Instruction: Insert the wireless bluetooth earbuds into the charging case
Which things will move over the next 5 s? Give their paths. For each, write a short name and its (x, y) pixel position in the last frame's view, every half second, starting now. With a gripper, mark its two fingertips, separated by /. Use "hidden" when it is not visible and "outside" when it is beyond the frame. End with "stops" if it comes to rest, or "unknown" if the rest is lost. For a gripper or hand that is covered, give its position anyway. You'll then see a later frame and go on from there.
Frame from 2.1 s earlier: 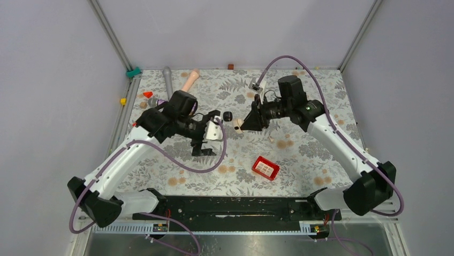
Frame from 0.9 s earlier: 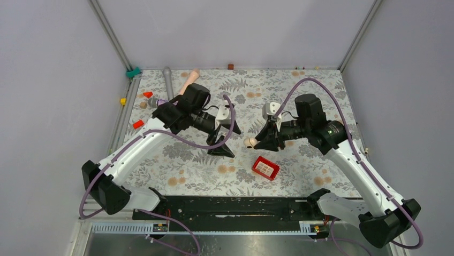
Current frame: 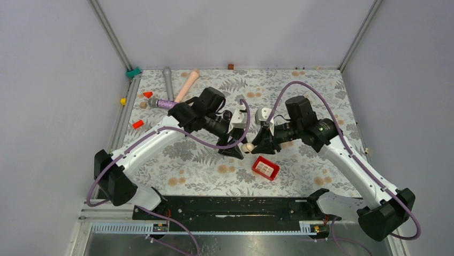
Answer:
beige charging case: (248, 147) (249, 148) (249, 148) (248, 148) (246, 150) (244, 148) (232, 138) (233, 145) stops
robot's left gripper: (248, 145)/(244, 158) (248, 148)/(246, 156) (248, 149)/(247, 154) (246, 149)/(245, 154) (243, 149)/(242, 154) (239, 148)/(238, 153) (229, 140)/(228, 144) (231, 148)/(230, 152) stops
robot's right gripper: (251, 152)/(250, 146) (251, 152)/(251, 146) (251, 153)/(251, 147) (249, 153)/(251, 132) (252, 142)/(259, 120) (253, 141)/(260, 119) (247, 145)/(252, 125) (245, 146)/(249, 125) (240, 144)/(244, 127) stops

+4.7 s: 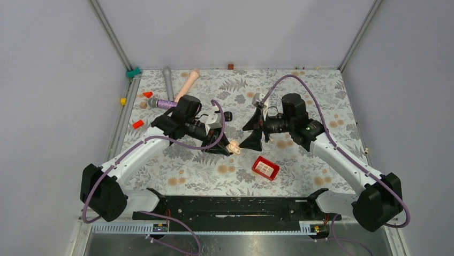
beige charging case: (233, 147) (233, 147) (234, 147) (229, 144) (223, 145) (221, 148) stops
robot's left gripper: (232, 149)/(231, 153) (232, 149)/(231, 153) (232, 149)/(231, 153) (227, 146)/(226, 151) (221, 147)/(220, 151) (219, 150)/(218, 154) stops
robot's right gripper: (239, 145)/(242, 129) (239, 144)/(243, 128) (242, 147)/(244, 128) (251, 129)/(261, 115) (274, 148)/(278, 129) (277, 146)/(277, 127) (275, 144)/(273, 127) (274, 142)/(271, 127) (273, 143)/(270, 131) (271, 141)/(269, 136) (270, 140)/(269, 138)

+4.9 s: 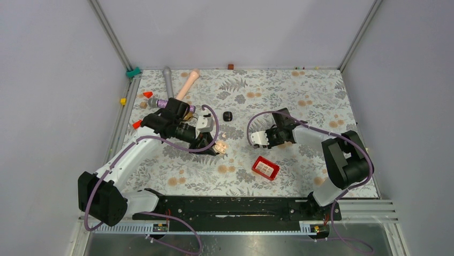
beige charging case: (220, 147) (220, 147) (222, 142) (225, 136) (229, 131) (235, 130) (239, 128) (236, 125) stops
beige earbud: hidden hidden hidden hidden (244, 120) (241, 121) (238, 121) (239, 120) (235, 123) stops
robot's left gripper: (218, 149)/(217, 153) (218, 149)/(217, 153) (218, 149)/(217, 153) (220, 144)/(219, 149) (227, 133)/(228, 138) (233, 133)/(234, 137) (240, 126)/(240, 131) stops
robot's right gripper: (270, 141)/(269, 137) (270, 142)/(270, 139) (257, 130)/(258, 127) (246, 126)/(247, 124) (245, 120)/(245, 118) (244, 119)/(244, 117) (238, 121)/(238, 119) (239, 120)/(239, 118) (236, 123)/(236, 121) stops

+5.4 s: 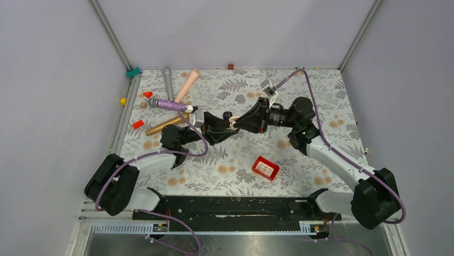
beige charging case: (235, 123) (235, 123) (234, 123) (234, 122) (234, 122) (234, 122) (234, 121) (233, 121) (220, 114) (202, 106) (198, 118)
beige earbud: (233, 124) (233, 124) (233, 124) (232, 124) (232, 124) (232, 124) (232, 123) (231, 123) (219, 117) (203, 108) (198, 120)
robot's left gripper: (237, 125)/(238, 130) (237, 125)/(238, 130) (237, 125)/(238, 130) (235, 124)/(236, 129) (236, 124)/(236, 129) (235, 124)/(236, 129) (235, 124)/(236, 129) (235, 124)/(236, 129) (231, 120)/(232, 126) (202, 108)/(204, 112) (197, 123)/(199, 127)
robot's right gripper: (234, 124)/(234, 122) (234, 125)/(234, 121) (235, 127)/(235, 122) (239, 130)/(238, 124) (235, 134)/(233, 128) (234, 134)/(233, 127) (233, 133)/(233, 126) (233, 131)/(234, 124) (241, 133)/(240, 116) (246, 126)/(246, 111) (232, 116)/(239, 102)

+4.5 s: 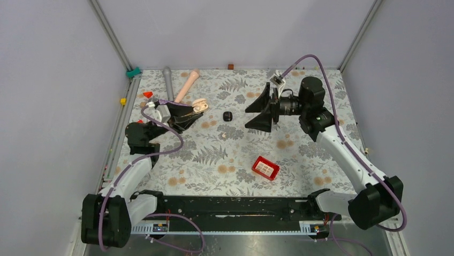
beige charging case: (200, 105) (197, 119) (195, 129) (188, 133) (189, 139) stops
beige earbud: (201, 107) (198, 121) (196, 131) (189, 135) (189, 141) stops
robot's left gripper: (200, 108)/(203, 112) (197, 124)/(198, 128) (194, 131)/(195, 136) (186, 133)/(187, 138) (188, 140)/(189, 145) stops
robot's right gripper: (245, 124)/(246, 110) (231, 118)/(237, 103) (229, 137)/(227, 121) (230, 143)/(224, 128) (227, 142)/(222, 130) (227, 138)/(224, 133) (232, 147)/(228, 141) (228, 147)/(225, 141) (224, 134)/(222, 128) (227, 136)/(225, 130) (225, 141)/(223, 134)

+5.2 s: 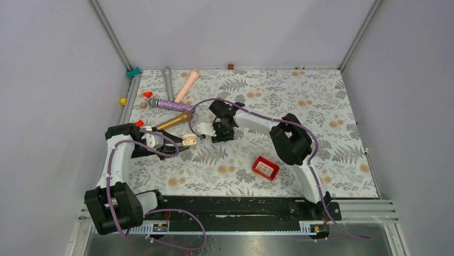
beige earbud: hidden hidden (223, 141) (223, 141) (223, 141) (223, 141) (223, 141) (223, 141) (223, 139) (222, 135) (222, 131)
robot's right gripper: (225, 142)/(223, 135) (228, 146)/(226, 138) (220, 131)/(224, 125) (222, 139)/(227, 136) (223, 140)/(227, 137) (222, 142)/(225, 140) (222, 142)/(225, 140) (221, 143)/(225, 141) (220, 145)/(224, 143) (221, 144)/(223, 143) (225, 128)/(226, 126)

